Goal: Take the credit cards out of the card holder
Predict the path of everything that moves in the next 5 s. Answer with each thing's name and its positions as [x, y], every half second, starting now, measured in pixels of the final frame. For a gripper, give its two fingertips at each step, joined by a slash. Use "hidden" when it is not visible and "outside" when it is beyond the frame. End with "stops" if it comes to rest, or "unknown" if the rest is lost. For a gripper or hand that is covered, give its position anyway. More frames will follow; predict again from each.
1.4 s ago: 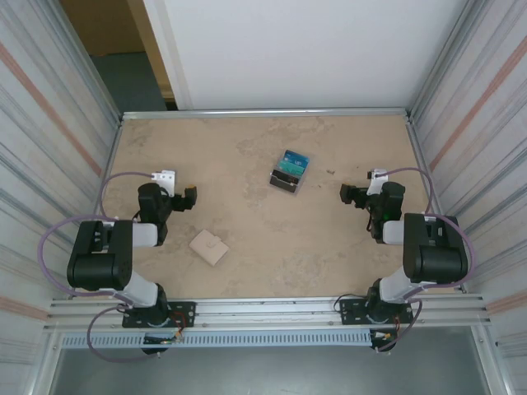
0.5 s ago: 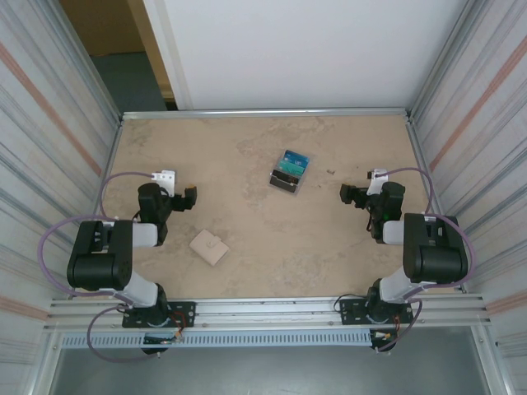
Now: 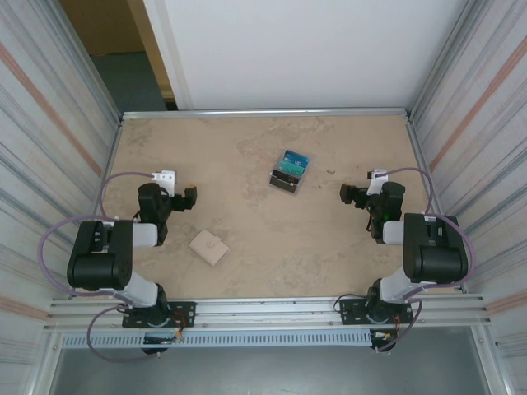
pink card holder: [209, 248] [209, 248] [209, 248] [209, 248] [211, 247] [220, 246] [224, 245] [223, 245] [229, 237] [245, 218] [254, 210]
robot's left gripper: [163, 182]/[190, 184] [156, 179]/[184, 181] [147, 190]/[176, 180] [181, 221]/[210, 214] [186, 247]/[215, 239] [205, 241]/[233, 237] [211, 238]/[240, 239] [211, 240]/[234, 242] [220, 231]/[240, 235] [237, 213]/[254, 222] [249, 206]/[264, 217]
robot's right gripper: [346, 184]/[372, 183] [347, 184]/[372, 184] [348, 173]/[376, 174] [345, 182]/[374, 187] [346, 188]/[376, 194] [347, 188]/[377, 195] [347, 189]/[376, 196] [348, 189]/[377, 197] [336, 191]/[362, 203] [285, 199]/[306, 207] [254, 198]/[271, 202]

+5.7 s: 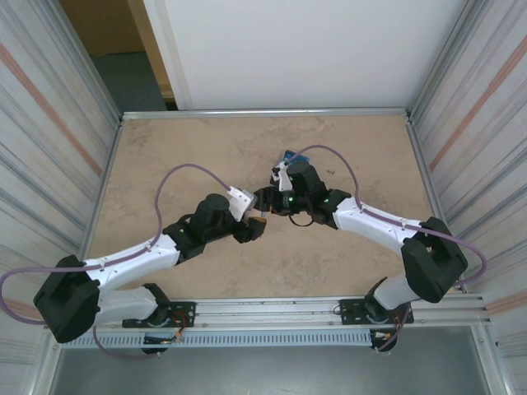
pink card holder: [257, 209] [269, 205] [280, 201] [282, 201] [273, 204] [273, 204] [267, 204] [255, 204] [243, 199] [245, 200] [252, 207]
robot's left gripper: [251, 207]/[265, 218] [250, 196]/[272, 213] [238, 183]/[262, 200] [240, 189]/[253, 202] [263, 207]/[266, 221] [268, 206]/[270, 215] [264, 209]/[265, 212] [250, 210]/[253, 213] [239, 205]/[242, 207] [242, 206]/[245, 208] [247, 212]/[250, 213]
robot's right gripper: [249, 202]/[259, 204] [258, 197]/[261, 198] [283, 185]/[286, 186] [286, 189]/[289, 189] [277, 187]/[279, 187] [275, 188]/[276, 188] [269, 185]/[273, 184] [271, 181]/[292, 182] [274, 189]/[298, 190] [274, 205]/[296, 205] [271, 211]/[286, 210]

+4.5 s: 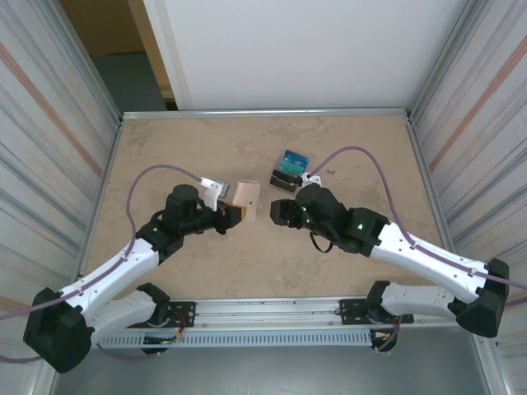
pink card holder: [245, 200] [252, 207] [259, 213] [263, 213] [268, 213] [268, 213] [268, 213] [268, 213] [268, 212] [267, 209] [266, 207]
robot's left gripper: [242, 206]/[245, 208] [247, 212]/[250, 213] [256, 219]/[259, 220] [261, 218]/[264, 219] [267, 218]/[269, 220] [267, 219]/[270, 220] [267, 218]/[269, 220] [266, 218]/[269, 219] [265, 217]/[268, 218] [265, 216]/[268, 217] [263, 212]/[266, 213]
robot's right gripper: [274, 205]/[296, 205] [270, 211]/[286, 210] [267, 210]/[280, 209] [265, 214]/[275, 214] [266, 211]/[275, 211] [267, 211]/[276, 211] [269, 211]/[276, 211] [270, 210]/[275, 211] [274, 210]/[274, 210] [276, 209]/[277, 209] [290, 209]/[292, 209]

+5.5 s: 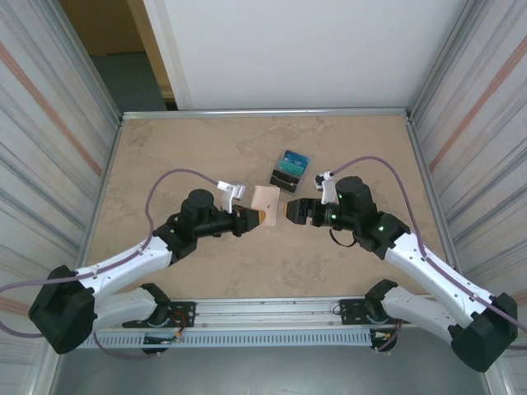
robot's left gripper: [262, 211]/[265, 212] [265, 211]/[267, 212] [267, 210]/[268, 211] [269, 210]/[269, 212] [270, 209]/[271, 211] [270, 209]/[271, 211] [270, 210]/[270, 211] [269, 209]/[270, 211] [270, 209]/[270, 211] [259, 210]/[262, 216] [258, 217]/[266, 225]
robot's right gripper: [284, 207]/[300, 207] [281, 210]/[292, 206] [288, 209]/[294, 205] [288, 206]/[292, 203] [287, 206]/[289, 203] [286, 206]/[287, 205] [286, 209]/[288, 207] [284, 212]/[286, 210] [281, 212]/[282, 211] [283, 218]/[283, 217] [280, 226]/[281, 225]

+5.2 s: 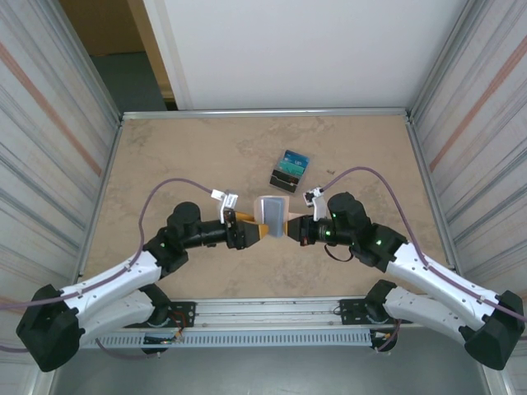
pink card holder: [272, 216] [270, 212] [268, 212] [271, 213] [277, 212] [282, 214] [287, 215] stops
robot's left gripper: [258, 217]/[267, 226] [271, 219]/[275, 222] [268, 216]/[270, 217] [273, 218]/[274, 219] [275, 216]/[277, 217] [272, 218]/[273, 219] [279, 220]/[280, 221] [282, 219]/[284, 220] [282, 221]/[284, 222] [283, 220]/[285, 221] [285, 218]/[287, 220]
robot's right gripper: [283, 226]/[284, 225] [279, 220]/[280, 220] [277, 214]/[283, 214] [272, 205]/[289, 206] [275, 200]/[298, 202] [290, 202]/[315, 205] [280, 205]/[305, 206] [283, 205]/[302, 206] [280, 206]/[300, 207] [283, 204]/[296, 205] [289, 202]/[298, 203]

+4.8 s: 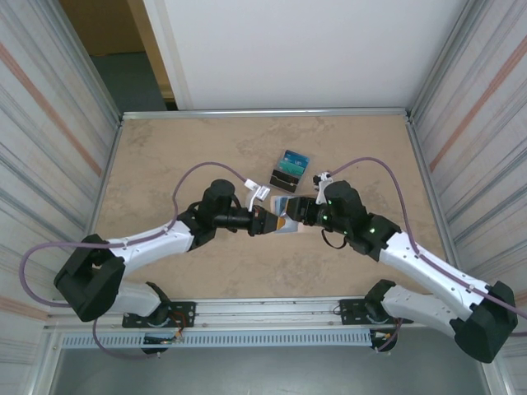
pink card holder: [287, 214] [289, 211] [290, 211] [291, 209] [291, 212] [289, 223] [285, 228] [282, 233] [279, 237] stops
robot's left gripper: [284, 219]/[286, 220] [287, 217]/[289, 219] [286, 216]/[286, 217] [282, 214]/[283, 215] [276, 213]/[277, 213] [275, 236]/[276, 236] [273, 238]/[274, 238] [270, 240]/[271, 240] [268, 239]/[270, 239] [254, 238]/[264, 237] [235, 234]/[251, 236]
robot's right gripper: [287, 203]/[297, 204] [290, 201]/[298, 202] [296, 201]/[305, 202] [303, 206]/[319, 209] [319, 209]/[336, 213] [307, 213]/[322, 215] [294, 223]/[301, 224] [290, 228]/[296, 230] [290, 230]/[295, 231] stops

